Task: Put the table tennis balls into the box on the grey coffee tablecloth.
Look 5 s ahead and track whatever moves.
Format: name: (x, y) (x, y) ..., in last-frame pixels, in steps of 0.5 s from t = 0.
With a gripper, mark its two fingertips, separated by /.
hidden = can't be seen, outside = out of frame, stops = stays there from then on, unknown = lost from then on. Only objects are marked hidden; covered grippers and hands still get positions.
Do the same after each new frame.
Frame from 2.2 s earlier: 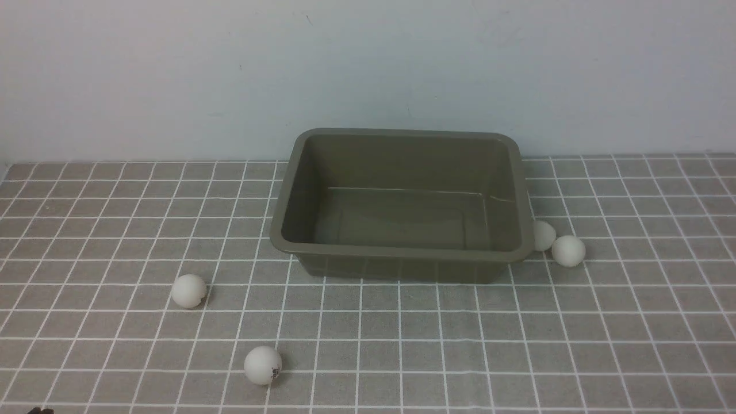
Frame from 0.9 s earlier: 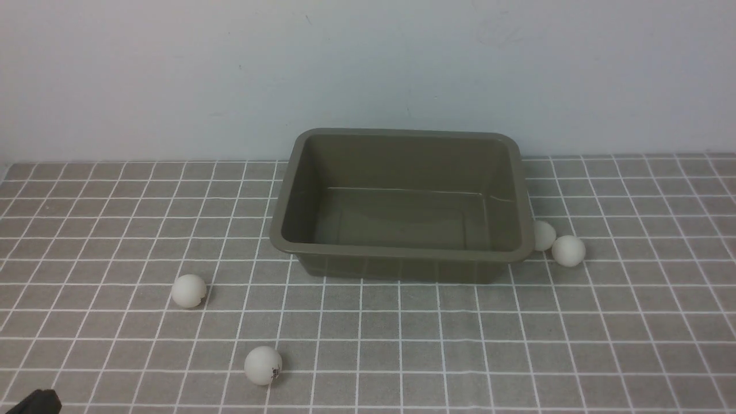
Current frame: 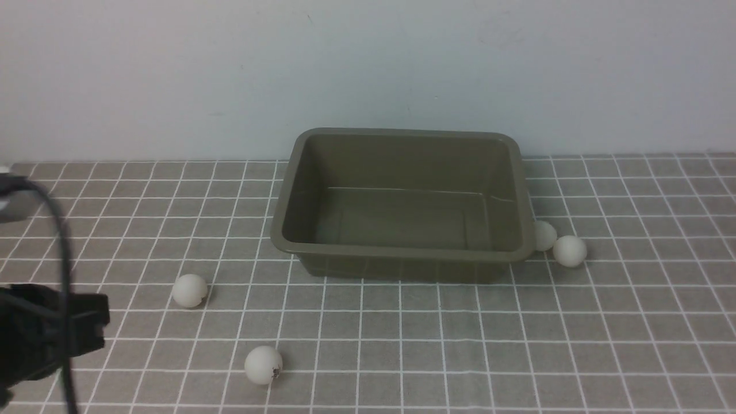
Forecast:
white table tennis ball: (263, 365) (263, 365) (263, 365) (282, 320) (339, 195) (354, 212) (376, 192) (398, 194) (422, 194) (446, 193) (445, 194)
white table tennis ball: (189, 291) (189, 291) (189, 291) (189, 291) (189, 291) (189, 291) (189, 291) (185, 288) (290, 211) (356, 214) (363, 240)
white table tennis ball: (568, 251) (568, 251) (568, 251) (568, 251) (568, 251) (568, 251) (568, 251) (568, 251) (568, 251) (568, 251) (589, 220)
robot's left gripper: (99, 307)/(99, 307) (230, 359)/(230, 359) (250, 333)/(287, 352) (273, 313)/(299, 323) (342, 181)/(367, 186) (262, 143)/(267, 144) (176, 264)/(194, 267) (181, 288)/(207, 293) (281, 137)/(309, 140) (341, 180)/(385, 190) (296, 117)/(298, 118)
robot's right gripper: outside outside outside outside outside outside outside outside (715, 195)/(715, 195) (576, 217)/(619, 219) (557, 249)/(594, 251)

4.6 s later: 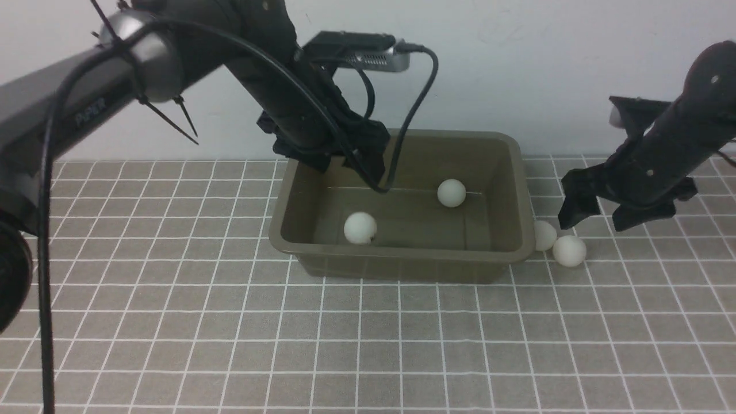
white table tennis ball: (451, 193) (443, 194) (437, 194) (437, 193) (437, 192) (442, 194) (443, 194) (439, 194) (435, 194) stops
white table tennis ball: (360, 228) (364, 244) (367, 256) stops
white table tennis ball: (568, 251) (594, 212) (592, 188) (475, 217) (359, 246) (334, 254) (334, 255) (335, 255) stops
white table tennis ball: (541, 236) hidden hidden hidden (543, 253) (547, 278) (543, 269) (533, 233) (522, 196) (480, 205) (439, 215)
robot's left gripper: (332, 166)/(377, 176) (292, 108)/(292, 109) (279, 103)/(279, 103) (262, 96)/(262, 96) (223, 88)/(223, 88) (222, 88)/(222, 88) (222, 88)/(222, 88) (223, 88)/(223, 88) (223, 89)/(223, 89) (201, 104)/(201, 104) (111, 169)/(111, 169)
robot's right gripper: (566, 222)/(613, 225) (563, 252)/(592, 253) (566, 153)/(596, 155) (470, 155)/(518, 151) (566, 200)/(604, 202) (541, 247)/(579, 247) (544, 311)/(585, 309) (534, 329)/(565, 324) (522, 235)/(551, 233) (470, 161)/(517, 160) outside

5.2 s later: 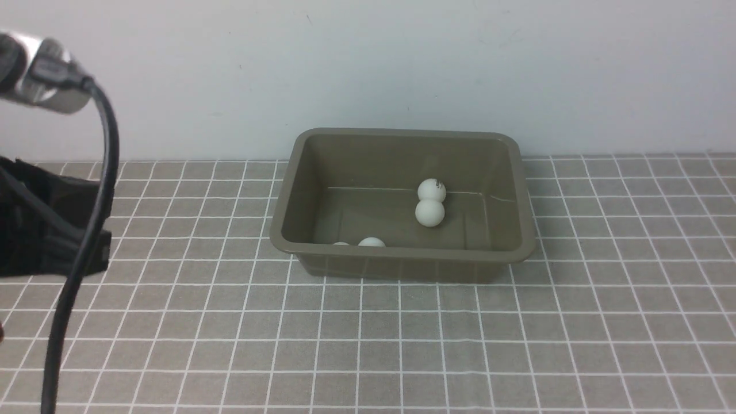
white table tennis ball: (429, 212) (408, 219) (409, 211) (411, 204) (409, 208) (408, 211) (407, 213) stops
robot's left gripper: (102, 200)/(102, 200) (127, 233)/(127, 233) (57, 289)/(57, 289) (36, 287)/(36, 287) outside stops

